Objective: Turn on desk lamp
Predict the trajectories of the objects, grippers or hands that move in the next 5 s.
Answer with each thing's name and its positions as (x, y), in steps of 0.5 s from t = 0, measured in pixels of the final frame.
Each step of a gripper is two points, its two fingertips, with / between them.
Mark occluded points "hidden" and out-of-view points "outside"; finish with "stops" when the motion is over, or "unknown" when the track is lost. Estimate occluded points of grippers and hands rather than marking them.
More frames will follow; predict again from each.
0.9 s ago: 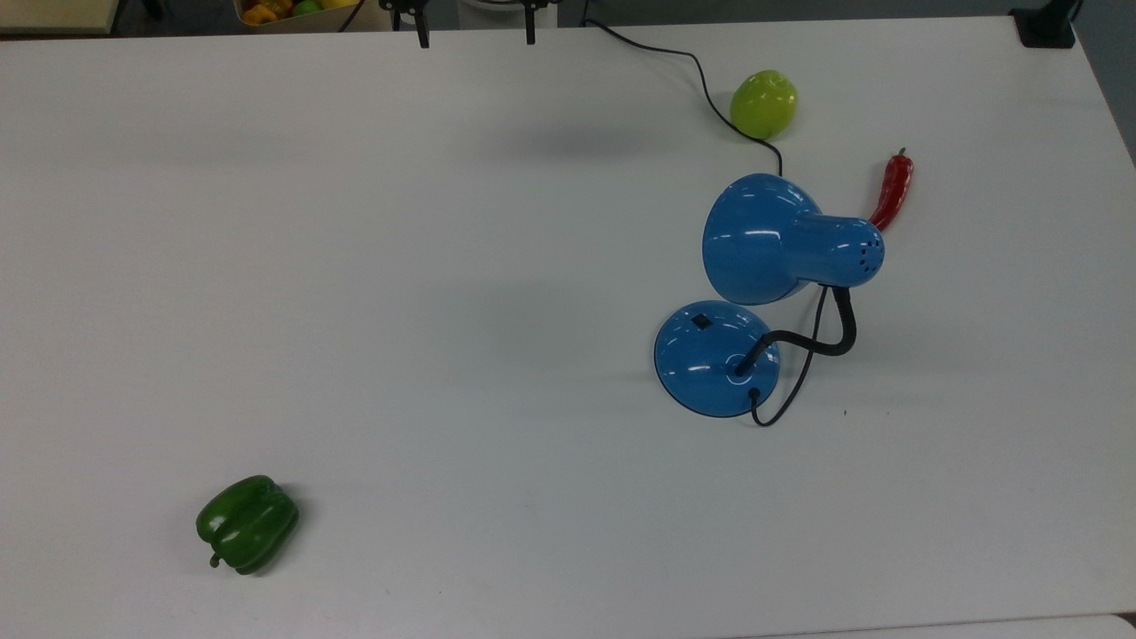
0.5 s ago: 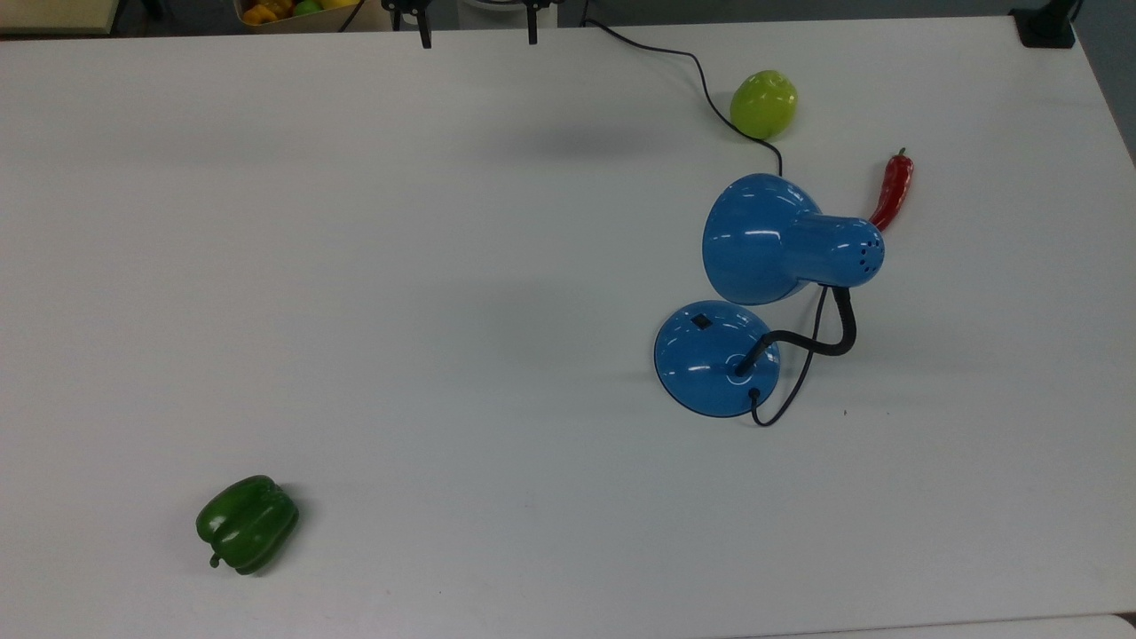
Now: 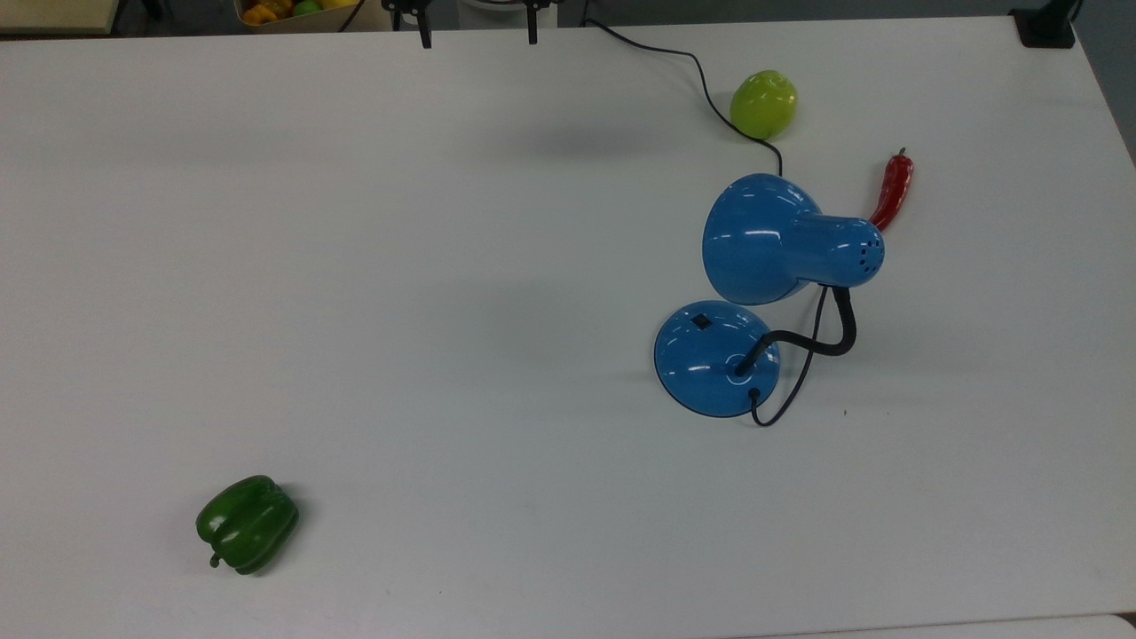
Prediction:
gripper: (435, 44)/(528, 41) (431, 44)/(522, 42) (463, 54)/(493, 53) (486, 59)/(487, 59) (520, 76)/(520, 76) (564, 145)/(565, 145) (611, 212)/(612, 212) (644, 266)/(644, 265) (677, 291)/(678, 291) (689, 310)/(690, 310) (702, 324)/(702, 324)

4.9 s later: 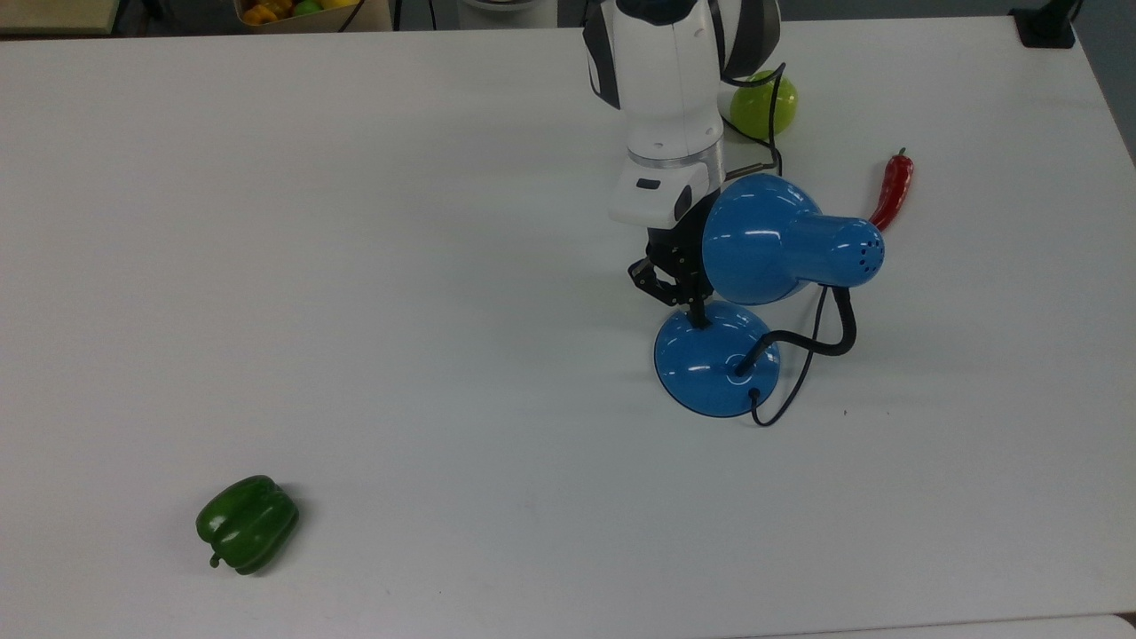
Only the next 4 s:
gripper: (696, 322)/(696, 322) (703, 326)/(704, 325) (709, 327)/(710, 327) (717, 325)/(718, 325) (697, 303)/(697, 302) (650, 242)/(657, 240) (572, 148)/(640, 133) (478, 24)/(567, 15) (445, 9)/(537, 9)

